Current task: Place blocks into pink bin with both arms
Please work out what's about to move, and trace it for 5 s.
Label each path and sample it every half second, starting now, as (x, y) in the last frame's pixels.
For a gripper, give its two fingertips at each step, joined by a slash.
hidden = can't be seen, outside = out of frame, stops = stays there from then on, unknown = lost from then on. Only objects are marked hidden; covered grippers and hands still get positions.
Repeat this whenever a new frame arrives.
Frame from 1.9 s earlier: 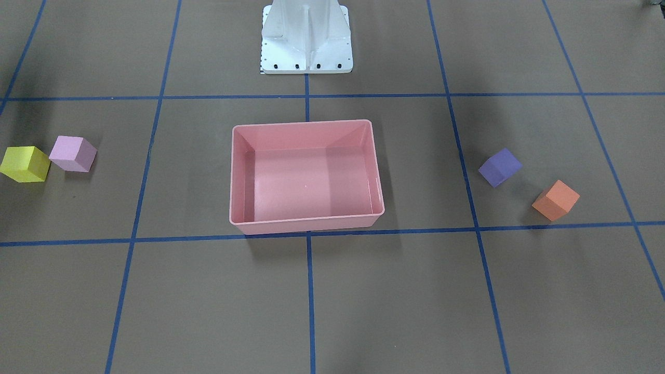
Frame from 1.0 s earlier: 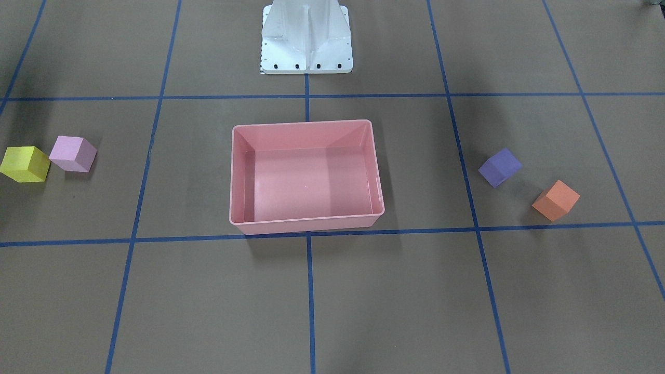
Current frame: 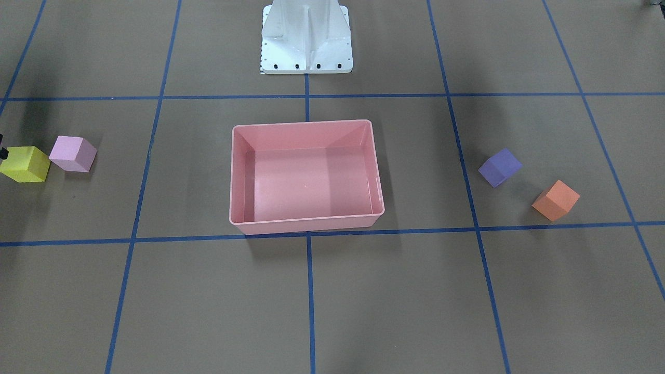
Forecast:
yellow block: (25, 164) (25, 164) (25, 164) (23, 163) (22, 163) (20, 161) (46, 152) (168, 146) (256, 144) (274, 152) (280, 166)
robot's left gripper: outside outside outside outside outside outside outside (643, 147)/(608, 145) (581, 152)/(551, 158) (538, 155)/(512, 167) (526, 158)/(500, 172)
robot's right gripper: (8, 157)/outside (22, 160)/outside (31, 160)/outside (37, 161)/outside (38, 163)/(10, 167) (23, 154)/outside (54, 153)/(28, 154) (199, 143)/(175, 142) (274, 142)/(250, 140) (286, 150)/(263, 148) (293, 152)/(257, 148)

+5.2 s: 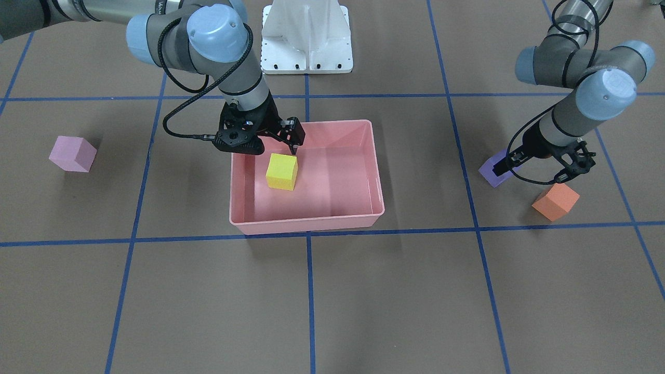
pink block: (73, 154) (73, 154) (73, 154) (73, 154) (73, 154) (73, 154) (76, 152) (80, 149) (83, 147) stops
purple block: (500, 167) (477, 161) (453, 154) (426, 150) (385, 151) (345, 152) (338, 155) (339, 160) (341, 164) stops
robot's left gripper: (522, 158)/(496, 173) (513, 159)/(489, 173) (488, 159)/(472, 167) (431, 139)/(412, 147) (375, 141)/(354, 149) (350, 145)/(329, 152) (345, 144)/(325, 151) (344, 142)/(323, 149) (349, 137)/(315, 149) stops
robot's right gripper: (293, 152)/(256, 148) (287, 156)/(250, 152) (222, 174)/(184, 167) (143, 178)/(103, 172) (87, 168)/(43, 164) (70, 159)/(28, 156) (75, 163)/(37, 160) (91, 156)/(55, 154) (91, 153)/(56, 152) (90, 151)/(55, 150) (95, 150)/(62, 145)

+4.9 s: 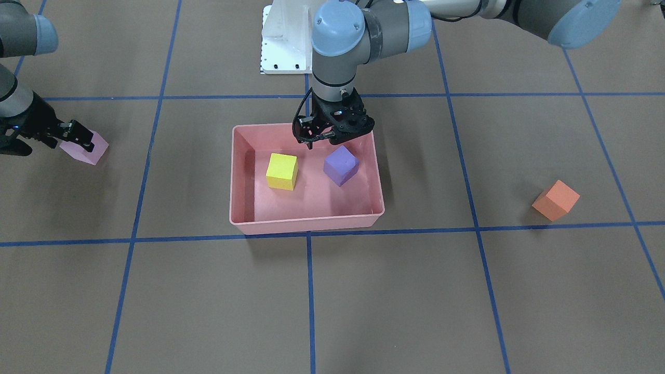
pink block: (84, 146) (87, 146) (143, 149) (230, 154) (281, 166) (317, 182) (325, 192) (327, 202) stops
orange block: (556, 201) (556, 201) (556, 201) (556, 201) (556, 201) (556, 201) (556, 201) (556, 201) (556, 201) (550, 201) (528, 201)
robot's left gripper: (346, 134)/(312, 146) (350, 135)/(315, 146) (436, 138)/(397, 141) (539, 162)/(500, 160) (592, 186)/(554, 183) (596, 194)/(560, 197) (591, 192)/(562, 206) (591, 185)/(565, 202) (576, 186)/(552, 204) (564, 186)/(541, 203) (536, 191)/(519, 200)
robot's right gripper: (93, 150)/(59, 146) (99, 149)/(76, 145) (119, 153)/(100, 150) (230, 157)/(208, 152) (308, 169)/(287, 163) (333, 186)/(312, 179) (339, 191)/(304, 180) (339, 192)/(303, 180) (331, 192)/(295, 181) (329, 189)/(293, 178) (259, 183)/(224, 173)

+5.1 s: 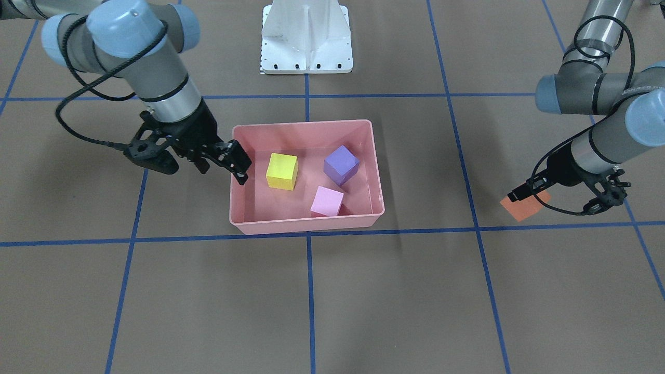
orange block: (525, 202) (442, 182) (363, 163) (329, 148) (309, 143) (309, 150) stops
robot's left gripper: (529, 189)/(512, 199) (427, 164)/(409, 175) (324, 128)/(305, 137) (313, 125)/(295, 133) (321, 129)/(293, 142) (330, 127)/(298, 140) (443, 132)/(408, 137) (595, 141)/(553, 138) outside/(652, 146) outside outside
robot's right gripper: (246, 182)/(210, 172) (159, 185)/(122, 177) (130, 187)/(91, 180) (129, 187)/(90, 180) (129, 186)/(91, 180) (120, 185)/(80, 179) (54, 179)/(10, 178) outside outside outside outside

